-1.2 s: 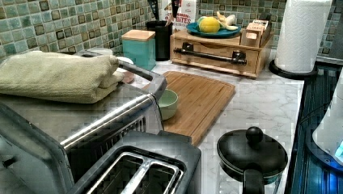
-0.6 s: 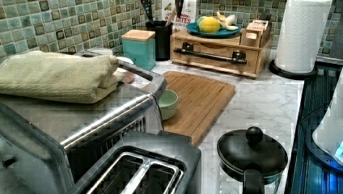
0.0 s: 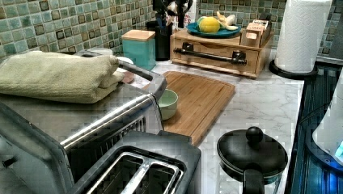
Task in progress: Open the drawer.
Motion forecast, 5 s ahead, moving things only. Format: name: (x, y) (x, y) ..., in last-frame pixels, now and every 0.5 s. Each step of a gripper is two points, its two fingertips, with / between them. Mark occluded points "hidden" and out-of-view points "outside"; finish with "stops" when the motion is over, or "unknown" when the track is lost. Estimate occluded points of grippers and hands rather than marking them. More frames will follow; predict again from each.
wooden drawer with black handle: (215, 55) (215, 55) (215, 55) (215, 55) (215, 55) (215, 55) (215, 55) (215, 55) (215, 56) (211, 59) (205, 63)
robot gripper: (162, 30)/(181, 26) (186, 40)/(199, 31) (192, 43)/(205, 33) (193, 51)/(205, 40) (191, 61)/(202, 51) (192, 69)/(203, 58) (195, 73)/(206, 63) (196, 75)/(208, 65) (194, 75)/(207, 66) (187, 78)/(201, 69) (176, 86)/(191, 77)

